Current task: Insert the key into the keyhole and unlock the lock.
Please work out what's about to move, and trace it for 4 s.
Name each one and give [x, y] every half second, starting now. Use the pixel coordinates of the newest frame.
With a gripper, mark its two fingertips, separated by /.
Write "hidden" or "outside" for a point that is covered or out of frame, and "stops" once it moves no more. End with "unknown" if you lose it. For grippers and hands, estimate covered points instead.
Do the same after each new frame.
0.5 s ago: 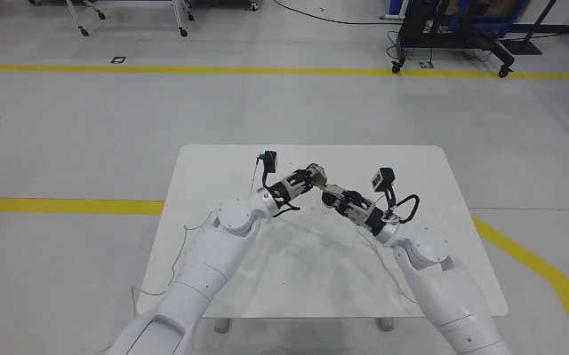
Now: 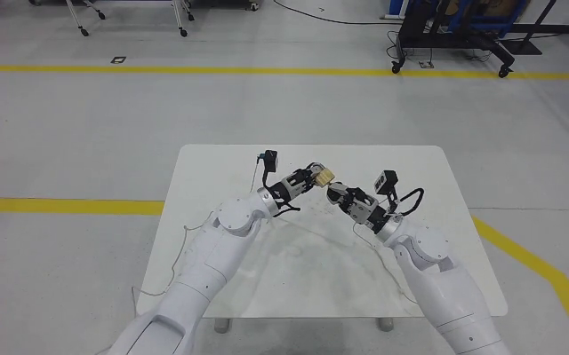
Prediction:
brass padlock: [323, 176] [326, 176] [329, 177] [329, 177] [330, 178] [332, 200] [330, 211] [326, 210] [323, 209]
small silver key: [331, 184] [334, 184] [337, 184] [339, 183] [342, 183] [342, 208] [338, 220] [332, 219] [327, 218]
robot's left gripper: [324, 168]/[324, 167] [326, 169]/[326, 168] [328, 170]/[328, 170] [328, 170]/[328, 170] [324, 166]/[324, 166] [329, 179]/[329, 179] [325, 206]/[325, 206] [317, 202]/[323, 201] [307, 170]/[321, 165]
robot's right gripper: [330, 183]/[329, 183] [333, 179]/[333, 180] [337, 180]/[337, 180] [339, 180]/[339, 180] [346, 175]/[336, 186] [401, 150]/[369, 186] stops

